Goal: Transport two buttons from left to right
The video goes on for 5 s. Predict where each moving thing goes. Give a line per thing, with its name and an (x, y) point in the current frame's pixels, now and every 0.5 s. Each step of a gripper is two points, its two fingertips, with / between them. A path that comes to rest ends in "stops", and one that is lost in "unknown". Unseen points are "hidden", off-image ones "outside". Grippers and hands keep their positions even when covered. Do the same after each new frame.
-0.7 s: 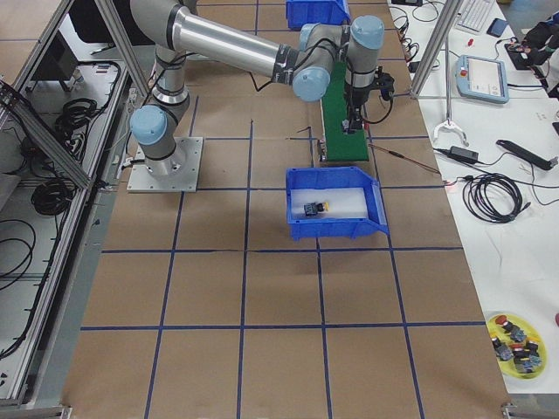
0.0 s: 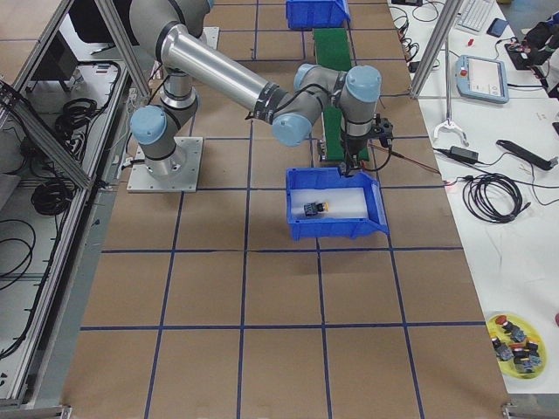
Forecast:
red-capped push button: (349, 169) (349, 183) (348, 197) stops
robot's right gripper: (347, 166)/(349, 176) (352, 192)/(355, 201) (347, 200)/(350, 209) (342, 200)/(345, 210) (344, 190)/(349, 210) (349, 183)/(355, 205) (344, 154)/(351, 177) (322, 99)/(333, 120) (310, 61)/(313, 81) (301, 43)/(301, 61) (300, 46)/(299, 63)

